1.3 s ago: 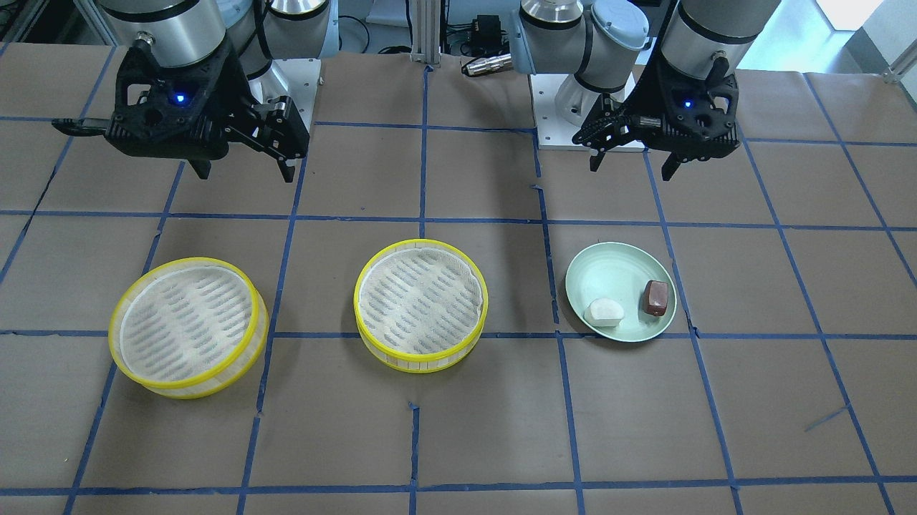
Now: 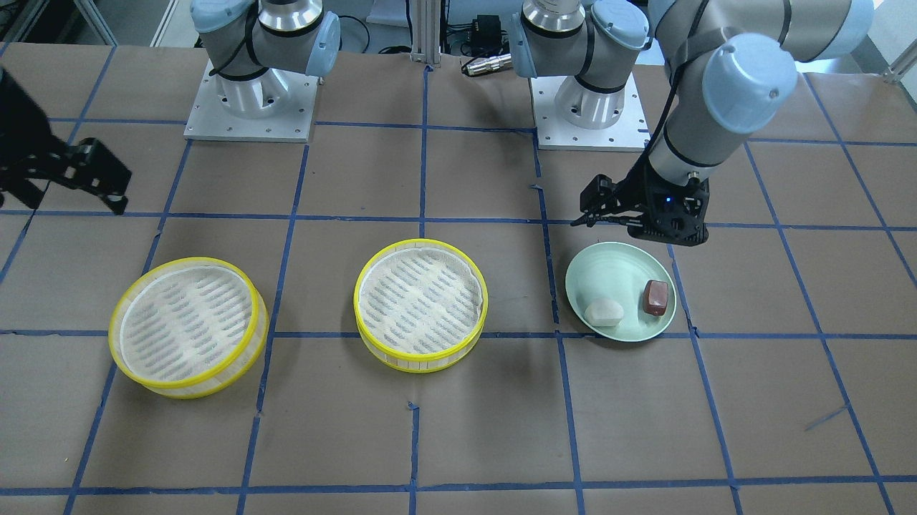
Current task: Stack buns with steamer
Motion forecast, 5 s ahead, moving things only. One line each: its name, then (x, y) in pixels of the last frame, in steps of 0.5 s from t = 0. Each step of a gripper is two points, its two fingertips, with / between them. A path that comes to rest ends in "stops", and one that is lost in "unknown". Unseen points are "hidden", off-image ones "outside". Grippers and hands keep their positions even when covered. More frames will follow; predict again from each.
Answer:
yellow-rimmed steamer tray: (188, 326) (188, 326) (187, 326) (186, 324) (186, 322) (194, 319) (236, 314) (278, 309) (329, 303) (384, 296) (417, 291)
white bun: (605, 310) (605, 310) (605, 310) hidden hidden hidden hidden (431, 342) hidden hidden hidden
robot's left gripper: (648, 229)/(592, 222) (638, 296)/(587, 290) (636, 318)/(589, 314) (615, 313)/(602, 313) (561, 293)/(556, 293) (457, 293)/(449, 294) (476, 288)/(429, 294) (632, 303)/(575, 300) (687, 288)/(636, 281) (675, 286)/(638, 281) (659, 290)/(653, 290)
robot's right gripper: (130, 212)/(53, 207) (70, 229)/(2, 228) (119, 289)/(61, 289) (146, 314)/(97, 314) (140, 318)/(113, 319) (124, 319)/(119, 319) (96, 300)/(91, 299) (183, 300)/(177, 300) (301, 285)/(295, 284) (346, 280)/(341, 280) (357, 283)/(352, 282)

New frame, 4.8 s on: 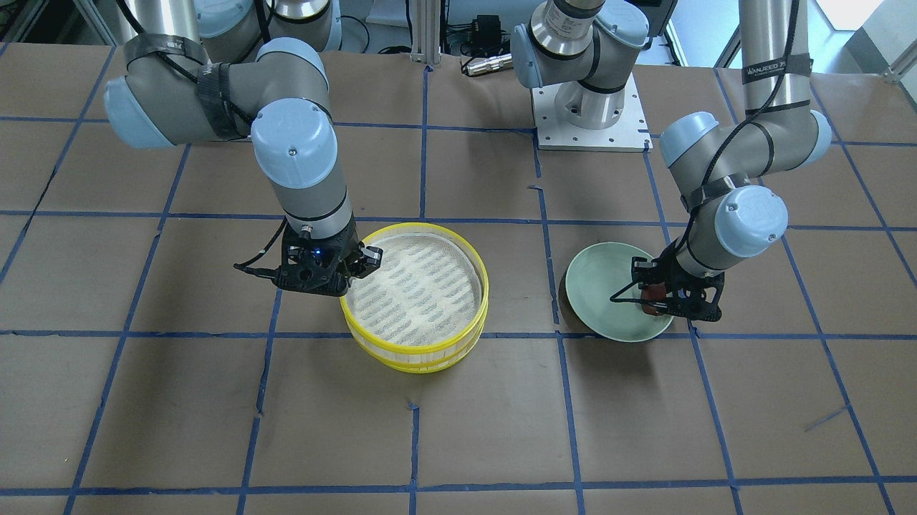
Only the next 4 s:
brown bun: (655, 298) (631, 292) (578, 293) (460, 309) (411, 313) (404, 310) stops
robot's left gripper: (666, 287)/(643, 284) (655, 292)/(650, 292) (580, 272)/(576, 272) (458, 286)/(451, 286) (459, 289)/(411, 286) (575, 250)/(512, 242) (671, 168)/(603, 165) stops
robot's right gripper: (352, 282)/(347, 281) (358, 281)/(353, 280) (359, 277)/(353, 276) (355, 274)/(305, 270) (290, 206)/(223, 196) (284, 170)/(214, 161) stops

